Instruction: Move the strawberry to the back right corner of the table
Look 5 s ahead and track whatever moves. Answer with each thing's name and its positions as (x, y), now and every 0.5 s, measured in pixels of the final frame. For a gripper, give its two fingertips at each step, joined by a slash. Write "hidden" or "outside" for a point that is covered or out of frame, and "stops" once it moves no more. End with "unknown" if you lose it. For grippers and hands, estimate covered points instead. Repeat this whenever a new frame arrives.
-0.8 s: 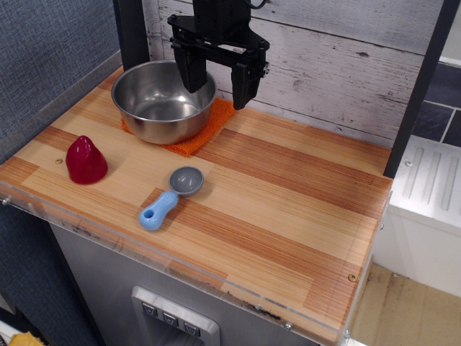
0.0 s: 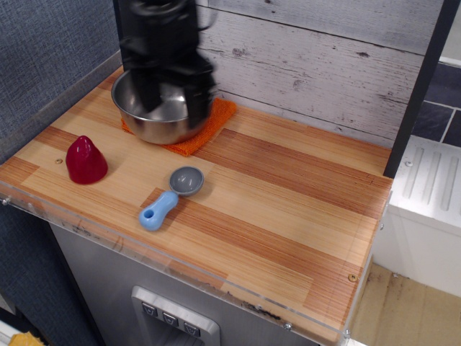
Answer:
red toy strawberry: (86, 161) (86, 161) (86, 161) (86, 161) (88, 161) (92, 160) (136, 155) (216, 155) (296, 154) (328, 154) (328, 154)
black robot gripper: (151, 109)/(196, 127) (93, 129)/(130, 149) (57, 138)/(93, 157) (48, 147)/(84, 165) (57, 153)/(90, 168) (69, 155)/(99, 168) (111, 153)/(144, 165) (191, 154)/(225, 169) (271, 156)/(307, 173) (289, 136)/(335, 156) (236, 107)/(287, 125)

